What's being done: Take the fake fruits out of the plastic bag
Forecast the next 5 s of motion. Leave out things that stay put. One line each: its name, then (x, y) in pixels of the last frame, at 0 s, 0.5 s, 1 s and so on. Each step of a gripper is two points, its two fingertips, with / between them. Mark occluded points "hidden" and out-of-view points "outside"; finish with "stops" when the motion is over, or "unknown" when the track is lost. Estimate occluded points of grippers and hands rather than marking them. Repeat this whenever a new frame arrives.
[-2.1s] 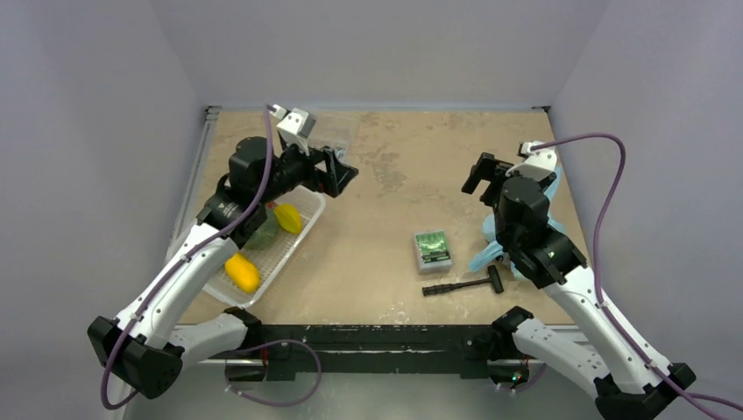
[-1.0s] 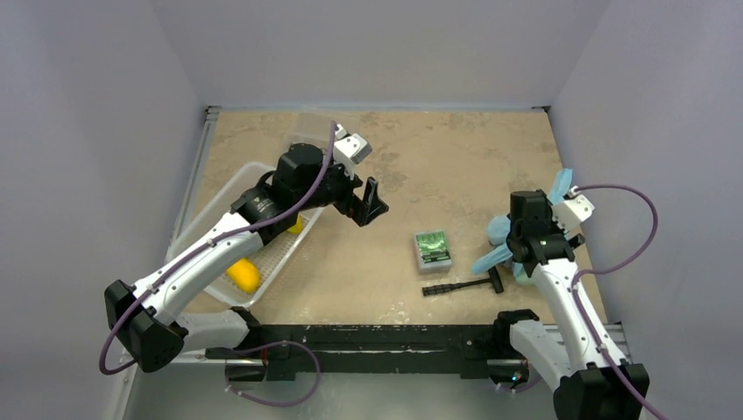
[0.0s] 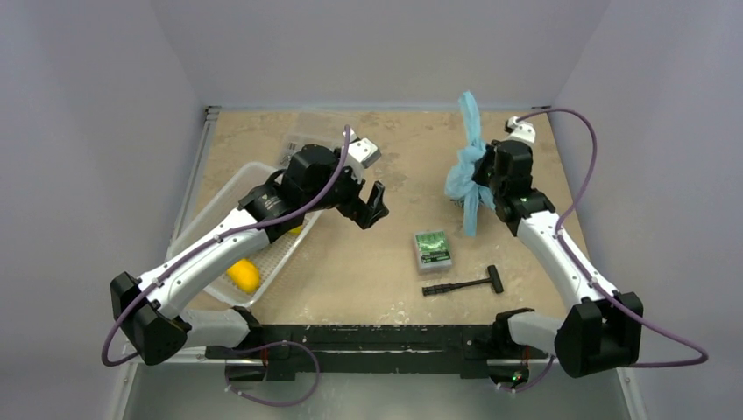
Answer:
light blue plastic bag: (472, 176) (387, 195) (381, 235) (371, 239) (366, 240) (367, 241) (367, 241) (365, 241) (362, 238) (356, 225) (362, 236)
robot's left gripper: (363, 187)/(388, 211) (342, 169)/(371, 194) (348, 177)/(376, 202) (353, 178)/(375, 192) (337, 177)/(366, 198) (347, 211)/(367, 233) (346, 209)/(363, 229) (351, 214)/(367, 236) (350, 219)/(354, 226) (331, 200)/(332, 201) (350, 214)/(351, 215)
robot's right gripper: (477, 163)/(479, 163) (393, 178)/(394, 178) (374, 206)/(392, 208) (385, 207)/(403, 208) (366, 228)/(385, 227) (365, 224)/(387, 222) (363, 230)/(381, 230) (372, 226)/(373, 226) (375, 226)/(376, 227) (403, 223)/(404, 223) (384, 218)/(397, 216)

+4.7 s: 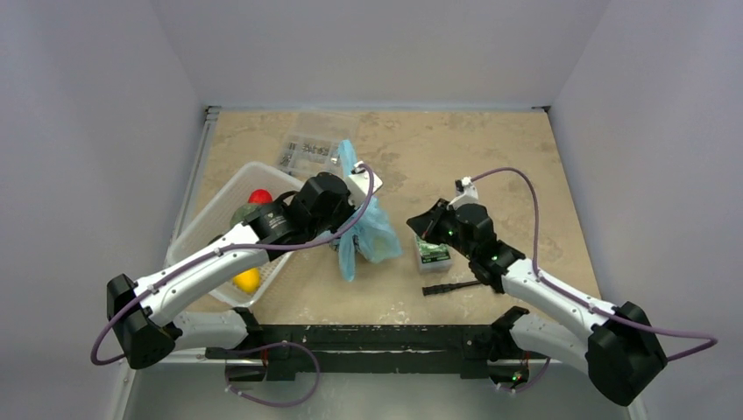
light blue plastic bag: (362, 226) (361, 245) (366, 244) (371, 240) (371, 240) (369, 241) (373, 240) (367, 245) (362, 248) (359, 240) (356, 238)
robot's left gripper: (342, 205)/(343, 206) (354, 217)/(355, 218) (350, 214)/(350, 215) (344, 204)/(345, 205) (344, 206)/(345, 207) (345, 206)/(345, 207) (344, 203)/(345, 204) (338, 195)/(362, 221) (352, 210)/(358, 218) (328, 191)/(329, 192) (332, 192)/(332, 193)
robot's right gripper: (407, 221)/(409, 221) (368, 223)/(388, 218) (382, 226)/(385, 226) (416, 220)/(417, 220) (378, 223)/(398, 217) (367, 226)/(396, 219) (408, 219)/(409, 219) (392, 231)/(393, 230) (378, 237)/(379, 237) (406, 229)/(407, 229) (378, 229)/(395, 225)

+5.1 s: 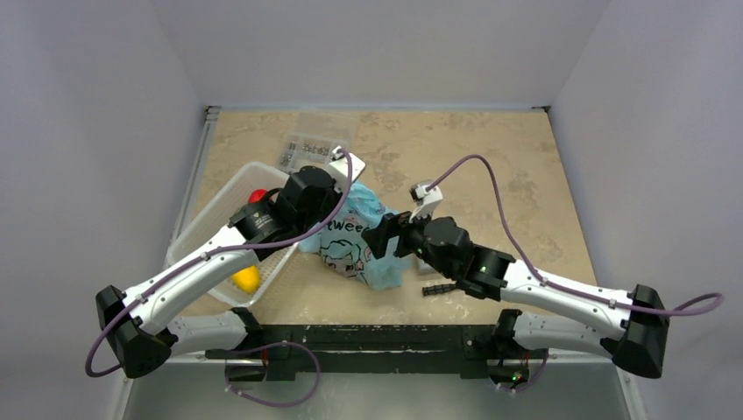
light blue plastic bag: (355, 238) (353, 236) (359, 229) (353, 240) (351, 242) (346, 236) (360, 209) (353, 229) (354, 235) stops
robot's left gripper: (334, 195)/(335, 195) (334, 194)/(335, 194) (321, 189)/(322, 190) (316, 181)/(344, 203) (328, 190)/(334, 194) (305, 177)/(306, 178) (332, 161)/(333, 162) (332, 189)/(333, 190) (331, 187)/(332, 187) (327, 185)/(342, 191) (279, 220)/(315, 223)
robot's right gripper: (364, 232)/(394, 222) (366, 216)/(399, 209) (408, 216)/(409, 216) (388, 224)/(389, 224) (384, 229)/(385, 228) (390, 228)/(392, 228) (382, 208)/(385, 206) (361, 274)/(374, 263) (358, 238)/(386, 229) (353, 229)/(356, 229) (348, 228)/(350, 227)

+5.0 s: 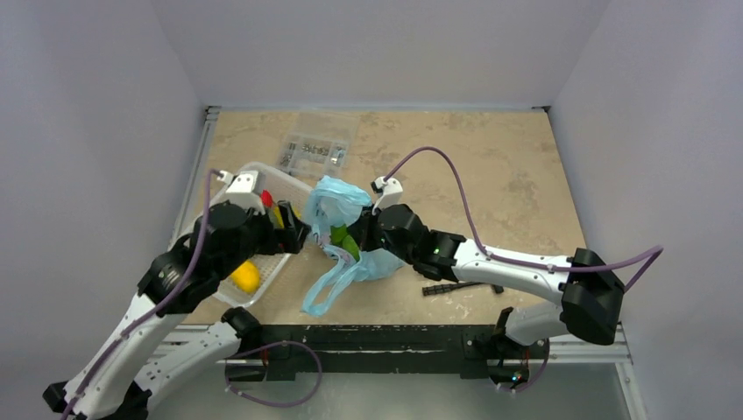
light blue plastic bag: (352, 236) (352, 237) (356, 236) (358, 247) (358, 256) (351, 262) (346, 271) (348, 268) stops
round green lime: (347, 242) (349, 244) (346, 240) (356, 253) (361, 245) (357, 254) (355, 262) (355, 257) (356, 260) stops
robot's left gripper: (274, 224)/(310, 227) (321, 252)/(349, 245) (319, 273)/(320, 273) (310, 279)/(332, 277) (302, 262)/(334, 266) (296, 268)/(314, 268) (316, 291)/(333, 294) (347, 284)/(349, 285) (341, 260)/(363, 264) (343, 267)/(362, 271) (343, 252)/(366, 252)
robot's right gripper: (348, 228)/(350, 228) (348, 229)/(349, 229) (389, 185)/(391, 185) (378, 206)/(406, 201) (368, 235)/(399, 238) (381, 271)/(388, 271) (357, 292)/(385, 283) (367, 283)/(369, 283) (370, 278)/(371, 278) (367, 288)/(368, 287) (366, 290)/(368, 289)

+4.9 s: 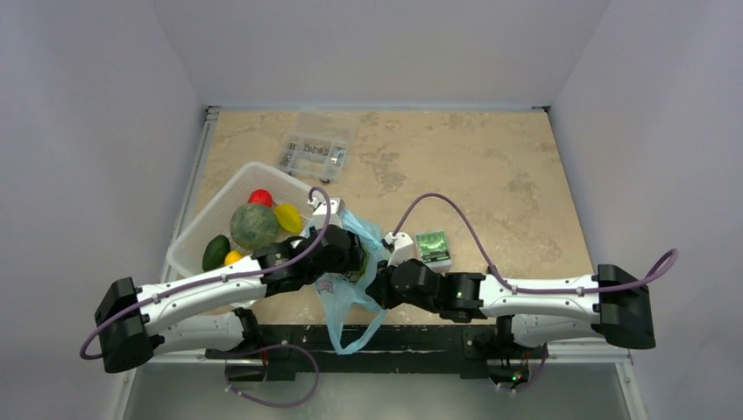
round green lime: (358, 263) (365, 261) (369, 255) (350, 265) (277, 230) hidden hidden hidden hidden hidden hidden
yellow banana: hidden (374, 265) hidden (373, 254) (373, 254) (373, 254) (373, 254) (356, 250) (353, 247) hidden (349, 252)
robot's left gripper: (344, 253)/(364, 253) (352, 258)/(373, 259) (356, 256)/(374, 259) (333, 266)/(350, 272) (258, 238)/(281, 240) (240, 251)/(264, 246) (233, 271)/(271, 257) (259, 265)/(295, 256) (313, 280)/(337, 281) (339, 291)/(357, 292) (342, 280)/(356, 284)
robot's right gripper: (366, 290)/(368, 289) (372, 289)/(374, 288) (379, 289)/(381, 289) (382, 285)/(384, 284) (387, 280)/(389, 280) (387, 281)/(389, 280) (390, 282)/(391, 282) (381, 277)/(382, 277) (363, 277)/(365, 276) (368, 306)/(369, 305) (364, 296)/(366, 295)

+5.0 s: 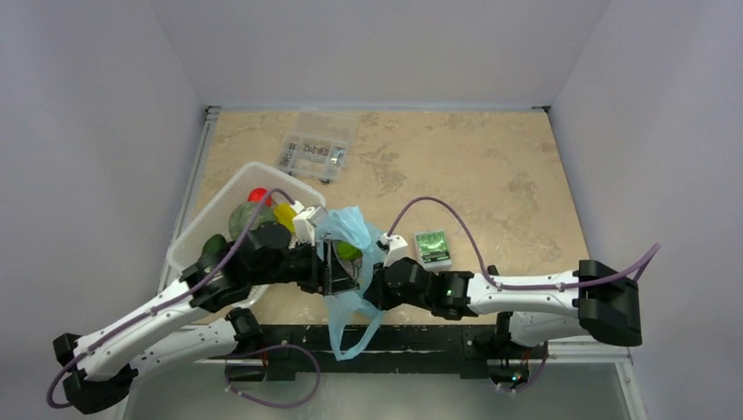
light blue plastic bag: (351, 267) (353, 276) (357, 275) (358, 269) (360, 263) (369, 263) (363, 266) (361, 263) (364, 252) (359, 257) (359, 259)
yellow banana: (349, 252) hidden (365, 275) (371, 269) (374, 266) (368, 269) (364, 269) (351, 266) (347, 279) (263, 260) (241, 224)
robot's left gripper: (343, 281)/(358, 284) (336, 309)/(346, 310) (343, 290)/(364, 294) (350, 261)/(369, 266) (363, 253)/(383, 262) (380, 264)/(398, 271) (373, 263)/(383, 266) (359, 250)/(369, 253) (351, 283)/(358, 286) (254, 257)/(265, 258) (242, 244)/(255, 244)
robot's right gripper: (364, 295)/(366, 294) (377, 287)/(379, 287) (389, 300)/(390, 300) (386, 294)/(388, 293) (387, 293)/(388, 293) (389, 293)/(390, 293) (393, 295)/(394, 295) (388, 298)/(389, 297) (391, 266)/(392, 266) stops

